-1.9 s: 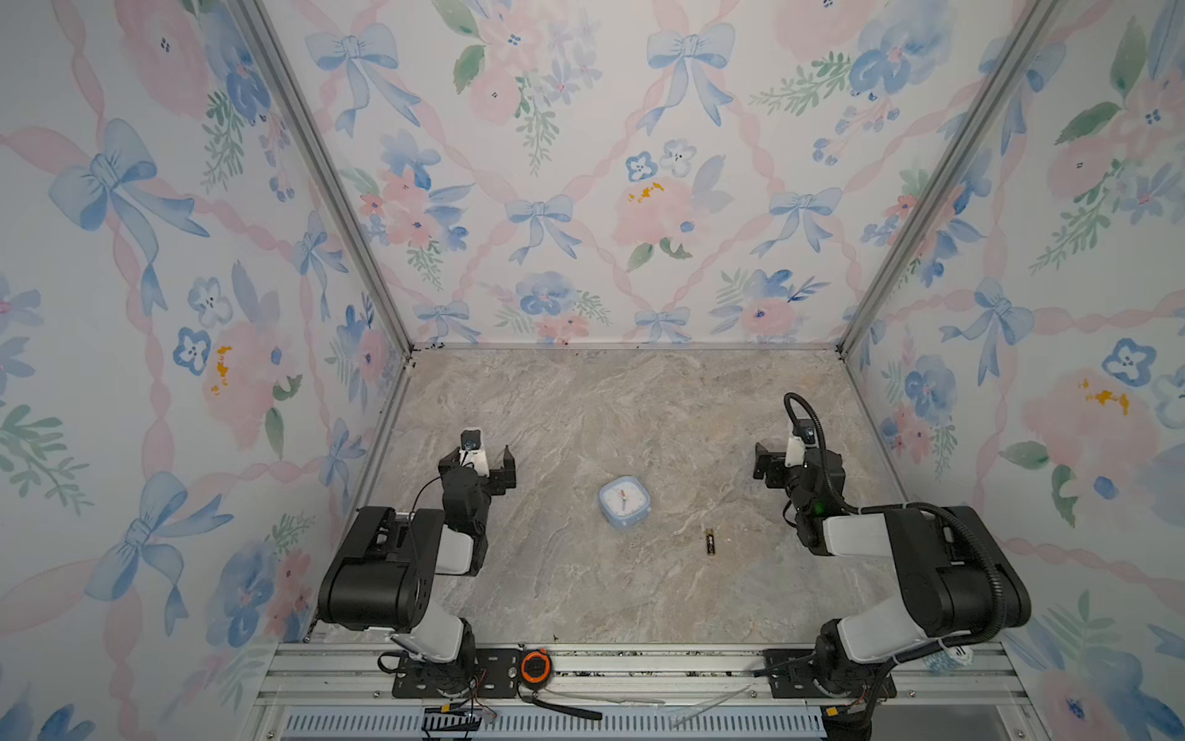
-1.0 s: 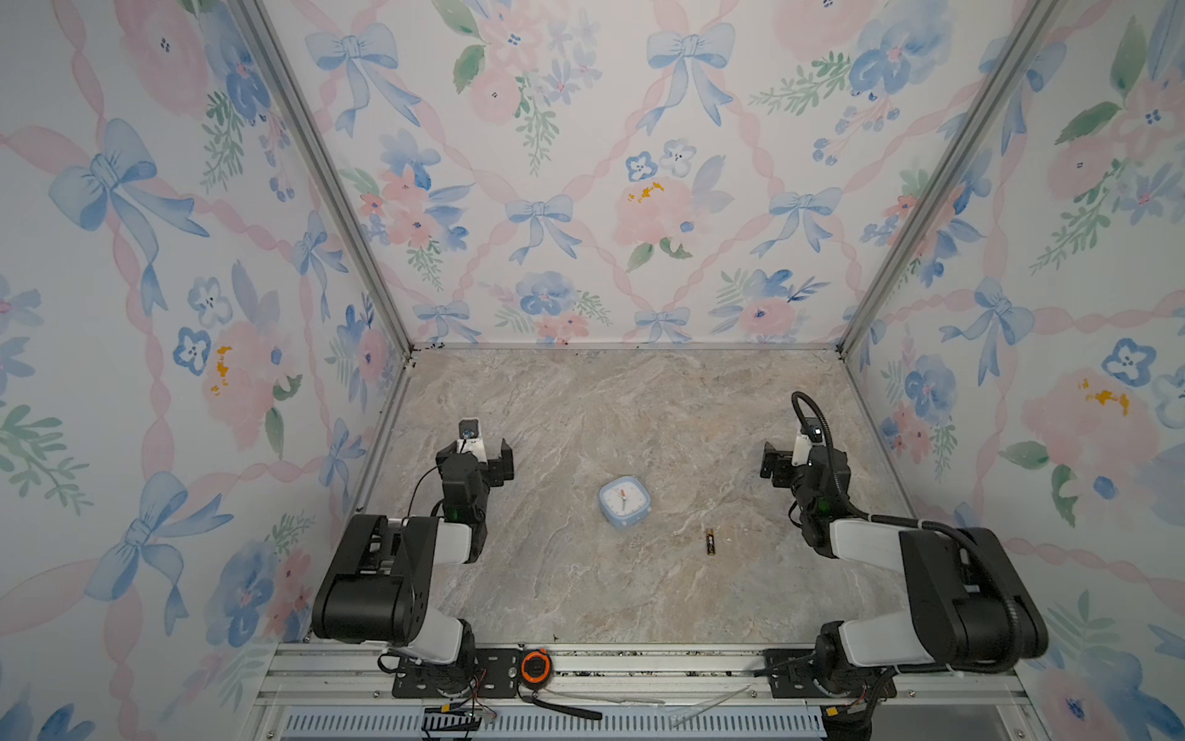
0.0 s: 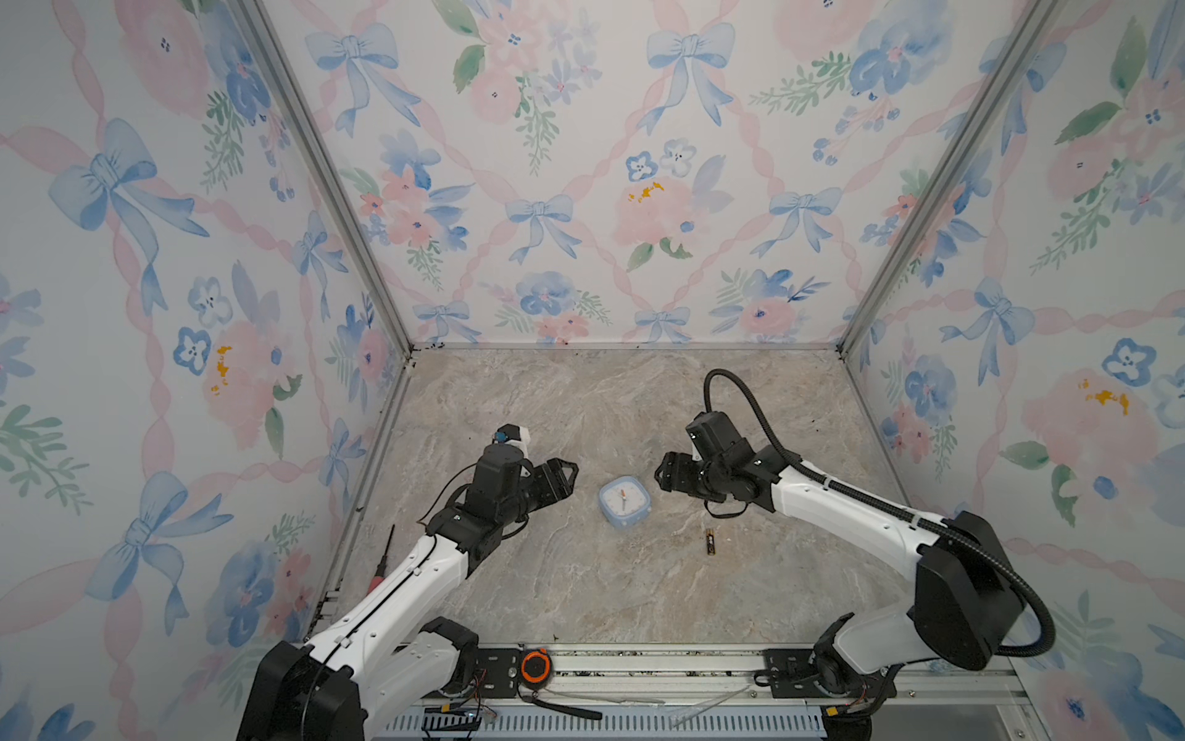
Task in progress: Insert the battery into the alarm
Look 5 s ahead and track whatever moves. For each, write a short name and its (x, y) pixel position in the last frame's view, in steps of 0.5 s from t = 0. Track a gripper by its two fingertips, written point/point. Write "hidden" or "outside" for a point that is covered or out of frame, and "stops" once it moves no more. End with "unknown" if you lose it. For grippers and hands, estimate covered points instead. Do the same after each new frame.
light blue alarm clock: (624, 502) (624, 502) (624, 502) (620, 502) (619, 499) (617, 490) (628, 483) (621, 472) (614, 471) (608, 464) (599, 463)
robot's left gripper: (548, 479)/(576, 467) (579, 499)/(600, 482) (593, 500)/(609, 488) (595, 503)/(608, 493) (595, 500)/(608, 491) (592, 500)/(609, 486) (576, 439)/(598, 413) (603, 464)/(620, 434) (611, 467)/(620, 451) (610, 468)/(618, 452) (597, 464)/(606, 452)
robot's right gripper: (657, 475)/(690, 483) (634, 488)/(660, 504) (625, 485)/(647, 503) (621, 488)/(638, 506) (623, 491)/(634, 505) (622, 493)/(632, 501) (622, 466)/(640, 456) (614, 469)/(626, 454) (603, 476)/(612, 462) (604, 483)/(626, 451) (702, 415)/(727, 414)

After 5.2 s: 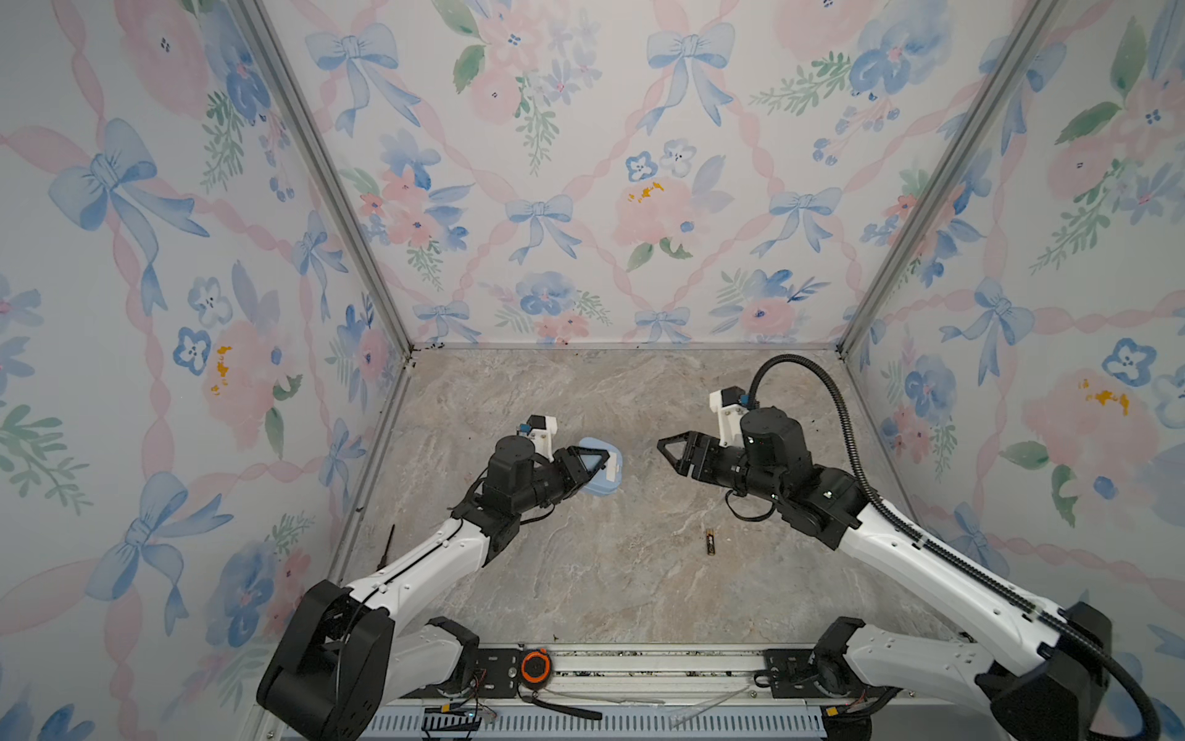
light blue alarm clock: (596, 465) (593, 446) (589, 437) (593, 437) (618, 438) (626, 440) (619, 444) (617, 446) (614, 462) (609, 506) (609, 510)
white battery cover: (613, 467) (609, 445) (605, 435) (610, 434) (634, 434) (642, 436) (635, 441) (633, 442) (631, 459) (626, 504) (625, 508)
robot's left gripper: (597, 463)/(606, 455) (597, 437)/(601, 429) (596, 431)/(597, 422) (595, 434)/(597, 417) (580, 427)/(589, 411) (602, 456)/(609, 449) (610, 453)/(613, 449) (611, 452)/(613, 448) (604, 459)/(610, 453) (600, 512)/(611, 505) (599, 519)/(611, 512)
robot's right gripper: (661, 443)/(685, 450) (615, 438)/(626, 457) (603, 433)/(606, 443) (604, 434)/(606, 441) (641, 425)/(643, 432) (643, 437)/(645, 443) (633, 441)/(634, 447) (630, 441)/(631, 447) (670, 428)/(692, 443) (641, 483)/(655, 488) (628, 489)/(638, 495)

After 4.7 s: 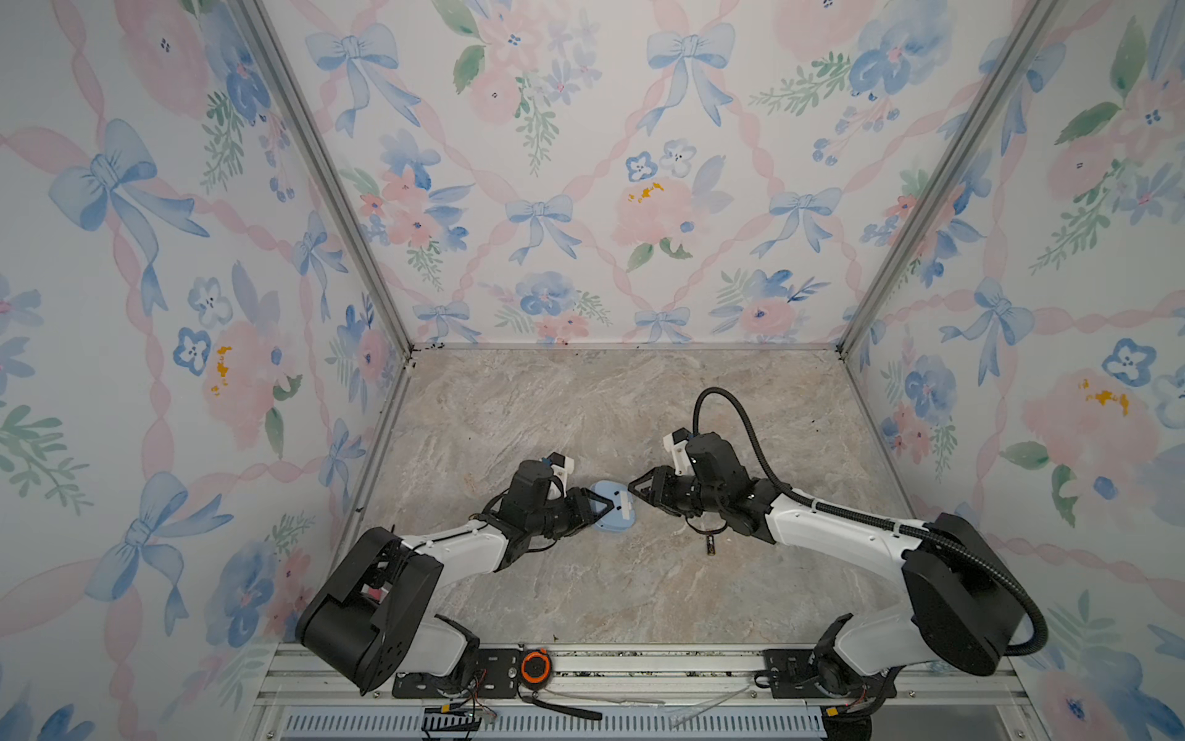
robot's right gripper: (630, 486)/(641, 492) (625, 497)/(635, 503) (624, 505)/(633, 511) (621, 504)/(629, 509) (620, 505)/(627, 511) (622, 503)/(627, 509) (631, 481)/(639, 487) (628, 506)/(635, 509) (623, 509)/(629, 513) (618, 502)/(623, 506) (632, 499)/(638, 504)

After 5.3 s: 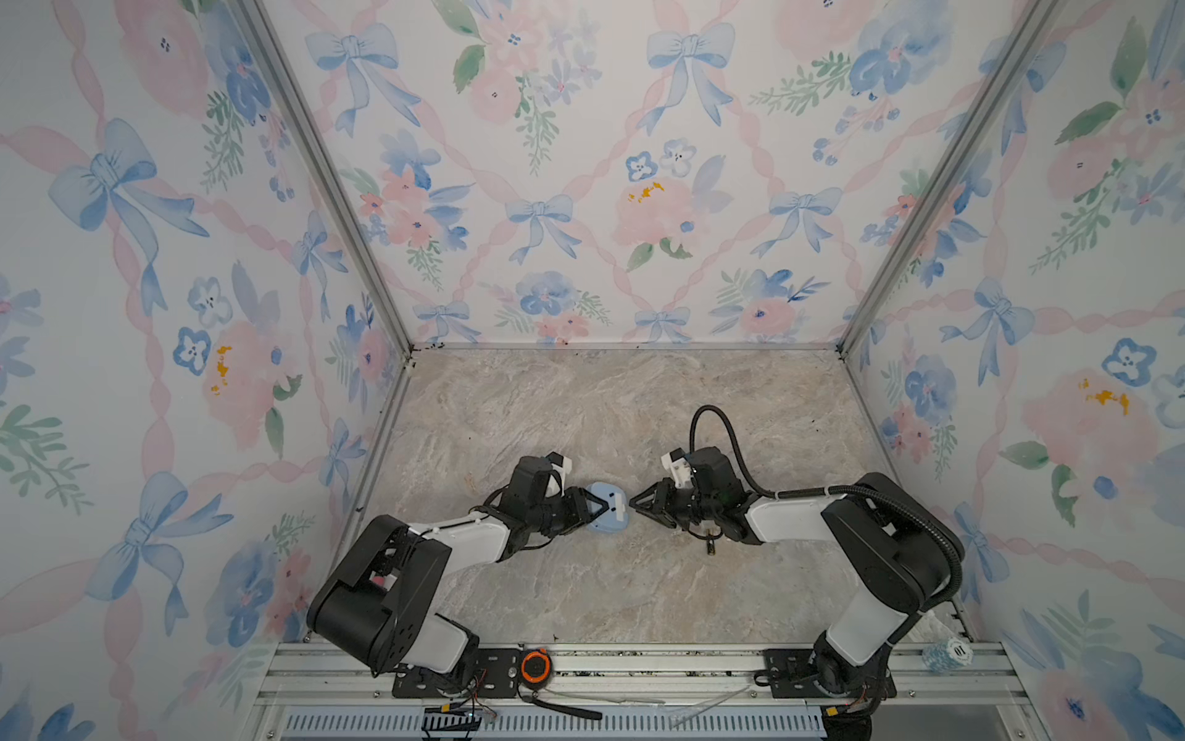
white battery cover: (620, 506) (620, 506) (617, 504) (626, 507) (643, 513) (648, 519) hidden hidden hidden hidden (668, 504)
robot's right gripper: (629, 504)/(636, 509) (620, 501)/(627, 507) (614, 501)/(620, 507) (614, 500)/(619, 506) (630, 468)/(635, 473) (645, 510)/(657, 512) (623, 537)/(634, 537) (635, 525)/(644, 526) (655, 514)/(665, 516) (642, 488)/(670, 486) (711, 495)/(728, 507)

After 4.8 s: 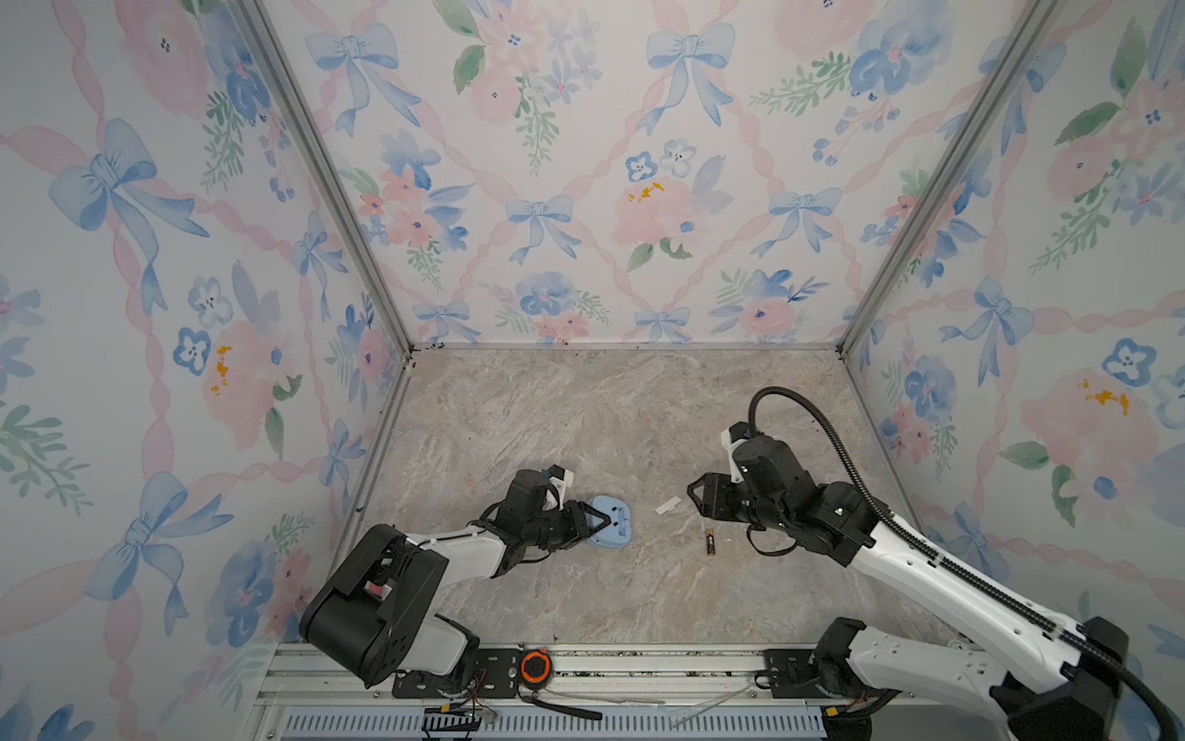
black battery: (709, 541) (709, 541) (709, 541) (708, 542) (707, 543) (667, 529) (630, 518) (627, 524) stops
robot's right gripper: (689, 489)/(713, 492) (708, 502)/(724, 511) (702, 528)/(720, 530) (701, 534)/(715, 535) (703, 536)/(712, 536) (674, 507)/(677, 508) (630, 501)/(633, 502) (628, 505)/(631, 506) (626, 515)/(629, 516) (623, 517)/(643, 522) (629, 498)/(635, 499)

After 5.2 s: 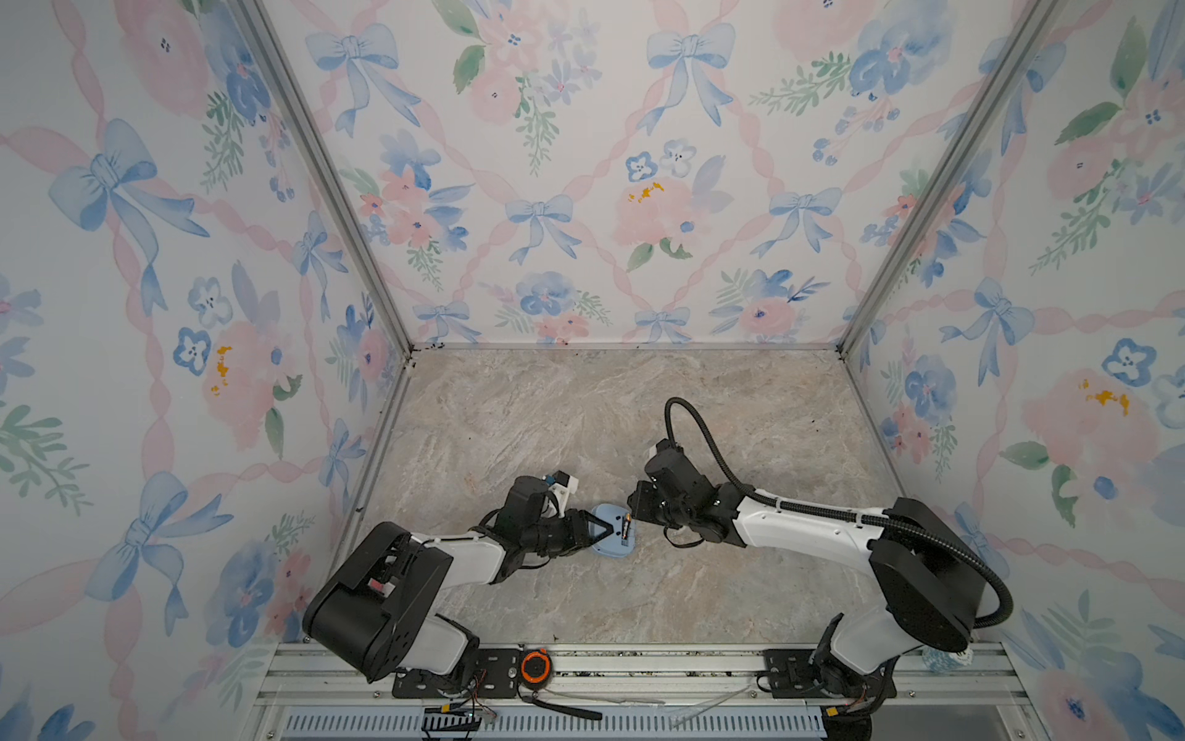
robot's right gripper: (628, 501)/(633, 502) (624, 510)/(630, 511) (627, 517)/(628, 517) (623, 526)/(624, 526) (623, 538)/(627, 539) (622, 538)/(623, 539) (632, 520)/(647, 522) (693, 483)/(713, 488) (707, 481)/(726, 489) (699, 489)/(717, 496) (693, 503)/(709, 509)

